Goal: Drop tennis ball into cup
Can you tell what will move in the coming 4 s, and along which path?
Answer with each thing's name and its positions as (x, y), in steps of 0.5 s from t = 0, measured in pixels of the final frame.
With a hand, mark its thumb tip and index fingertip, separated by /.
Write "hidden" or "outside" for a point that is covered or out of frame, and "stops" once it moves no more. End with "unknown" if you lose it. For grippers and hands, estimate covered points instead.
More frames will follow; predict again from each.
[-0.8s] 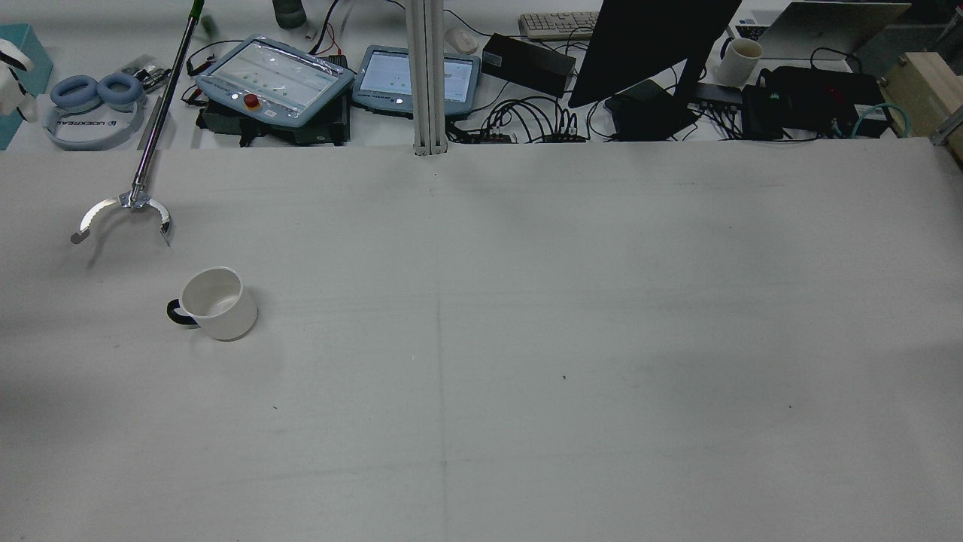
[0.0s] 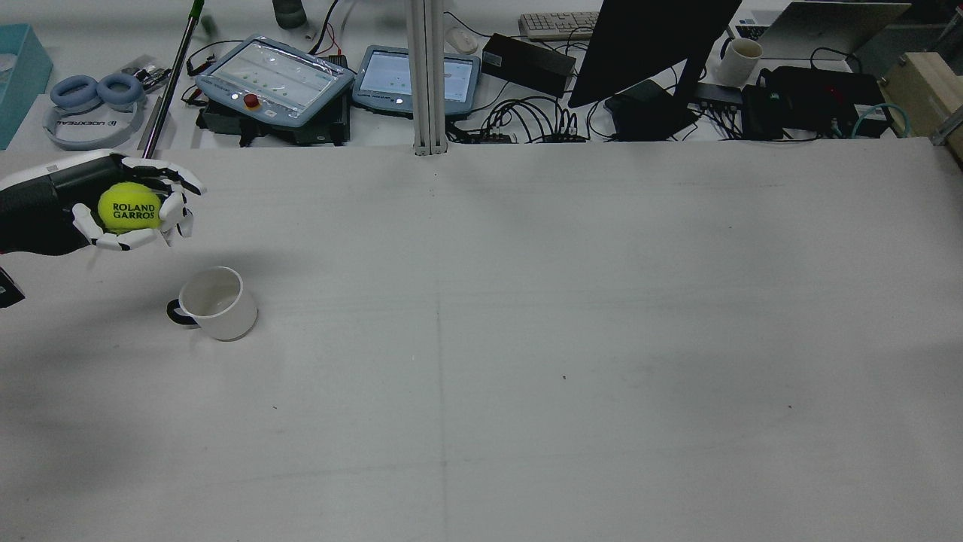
yellow tennis ball: (129, 208) (144, 216) (139, 218) (133, 220) (92, 214) (70, 226) (125, 248) (208, 300) (217, 305)
robot hand: (156, 235)/(205, 191) (170, 240)/(214, 192) (167, 242)/(212, 183) (164, 245)/(202, 176) (121, 239)/(164, 167) (97, 250)/(146, 183) (150, 272)/(193, 209) (196, 296)/(236, 222) (108, 213)/(149, 121)

